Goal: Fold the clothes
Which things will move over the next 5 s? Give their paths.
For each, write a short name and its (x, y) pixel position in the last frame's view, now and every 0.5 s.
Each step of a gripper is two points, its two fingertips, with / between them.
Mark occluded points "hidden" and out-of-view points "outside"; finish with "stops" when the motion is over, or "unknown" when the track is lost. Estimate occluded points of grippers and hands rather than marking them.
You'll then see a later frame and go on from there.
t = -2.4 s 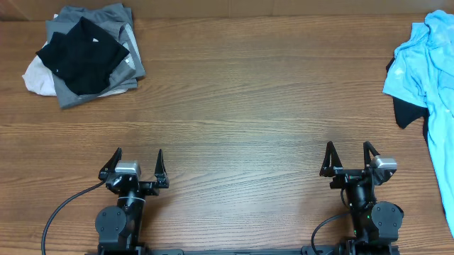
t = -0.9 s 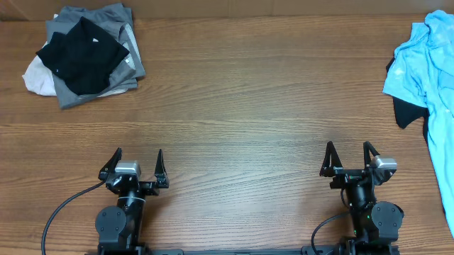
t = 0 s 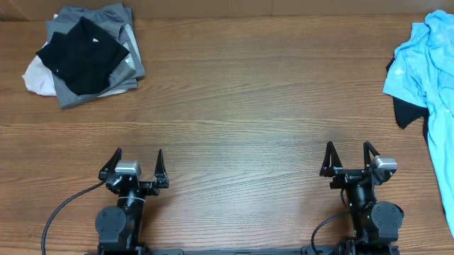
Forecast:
robot's right gripper: (330, 143)/(365, 143) (316, 149)/(342, 142) (330, 151)/(345, 136) (363, 60)/(396, 79) (385, 50)/(420, 66) (380, 78)/(410, 87) (375, 86)/(403, 91) (376, 83)/(402, 87) (381, 85)/(402, 88) (391, 86)/(391, 86) (401, 73)/(401, 73)

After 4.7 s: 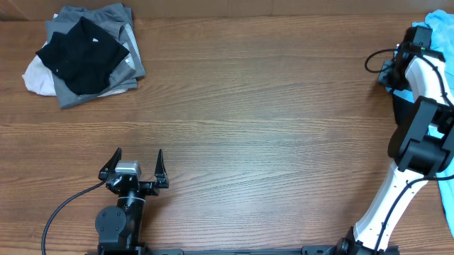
light blue T-shirt: (434, 89) (437, 86) (442, 80) (414, 87) (365, 103) (312, 112) (282, 120) stops
robot's left gripper: (122, 149)/(160, 150) (122, 149)/(160, 150) (122, 149)/(160, 150) (122, 149)/(160, 150) (122, 149)/(160, 150) (122, 149)/(160, 150) (122, 149)/(160, 150) (122, 149)/(160, 150) (123, 149)/(161, 150) (147, 146)/(180, 156) (144, 134)/(179, 135)
robot's right gripper: (394, 83)/(394, 83) (403, 70)/(403, 70) (440, 41)/(440, 41) outside outside (183, 67)/(183, 67) (172, 83)/(199, 79) (282, 69)/(327, 74) (310, 75)/(355, 91) (333, 126)/(380, 137) (315, 123)/(357, 142)

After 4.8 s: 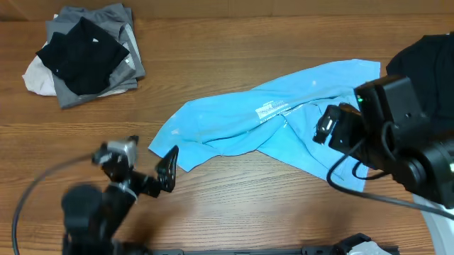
robot's left gripper: (139, 137)/(175, 146) (148, 141)/(179, 132) (148, 145)/(181, 137) (152, 150)/(183, 143) (158, 148)/(181, 143) (159, 148)/(180, 142) (158, 147)/(182, 141) (158, 147)/(182, 141) (158, 147)/(182, 141) (160, 146)/(179, 141) (168, 143)/(168, 143)
robot's right gripper: (320, 124)/(362, 142) (308, 124)/(349, 144) (307, 122)/(347, 142) (305, 133)/(345, 152) (295, 154)/(327, 175) (322, 165)/(345, 193) (338, 170)/(357, 199) (354, 183)/(367, 214) (352, 182)/(364, 211) (352, 183)/(358, 197) (354, 198)/(354, 198)

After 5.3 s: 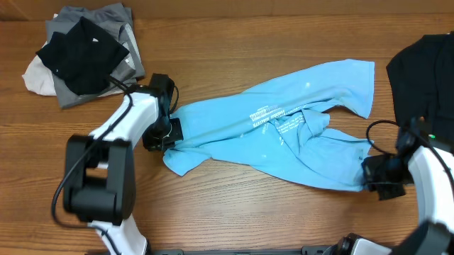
light blue T-shirt: (284, 125) (285, 130) (256, 156) (265, 141) (271, 58) (263, 34) (259, 68) (264, 80) (262, 86) (260, 98) (256, 108)
robot's left gripper: (169, 148)/(169, 148) (153, 127)/(153, 127) (98, 142)/(98, 142) (125, 74)/(126, 74) outside outside (178, 76)/(178, 76) (181, 113)/(181, 113) (168, 138)/(168, 138) (165, 162)/(165, 162) (158, 174)/(158, 174)
robot's right gripper: (366, 186)/(366, 186) (408, 157)/(408, 157) (447, 134)/(447, 134) (435, 66)/(435, 66) outside (426, 10)/(426, 10) (390, 80)/(390, 80) (382, 107)/(383, 107) (396, 118)/(397, 118) (400, 138)/(400, 138) (385, 164)/(385, 165)

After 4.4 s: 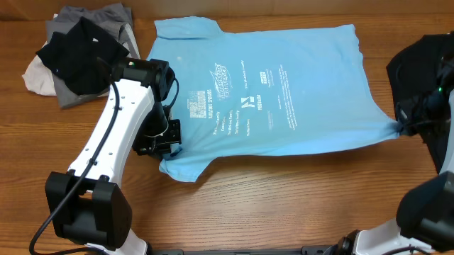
light blue T-shirt: (261, 96) (257, 106) (253, 116) (251, 120) stops
robot's left gripper: (166, 161)/(166, 161) (157, 170)/(158, 170) (158, 197)/(160, 197) (145, 198)/(181, 193) (148, 207)/(182, 202) (157, 206)/(185, 199) (159, 211)/(182, 205) (158, 207)/(180, 201) (169, 205)/(172, 204) stops
robot's right gripper: (401, 133)/(401, 133) (389, 158)/(390, 159) (381, 167)/(382, 168) (371, 151)/(391, 184) (369, 150)/(390, 183) (365, 144)/(385, 177) (366, 144)/(385, 176) (366, 144)/(385, 176) (367, 149)/(383, 177) (353, 172)/(368, 199) (351, 177)/(361, 199)

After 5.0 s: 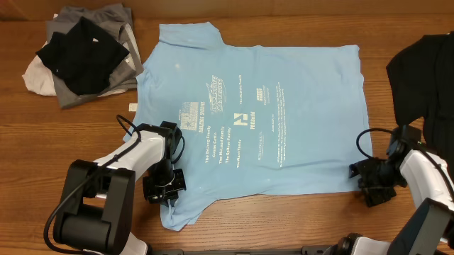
light blue T-shirt: (251, 120) (251, 120) (251, 120) (251, 121) (250, 125) (250, 120) (250, 115) (248, 107) (248, 103) stops
robot's left gripper: (169, 206)/(171, 206) (169, 206)/(171, 206) (169, 206)/(171, 206) (170, 207)/(170, 207) (166, 215)/(166, 215) (171, 200)/(172, 200) (182, 158)/(182, 158) (172, 141)/(172, 141) (169, 135)/(169, 135) (157, 129)/(158, 128) (144, 134)/(166, 123)
robot's right gripper: (351, 177)/(361, 199) (354, 179)/(364, 200) (358, 179)/(367, 200) (356, 186)/(360, 196) (359, 199)/(359, 199) (366, 193)/(366, 193) (362, 160)/(362, 160) (359, 141)/(359, 141) (352, 125)/(352, 126) (345, 121)/(345, 122) (350, 110)/(354, 123)

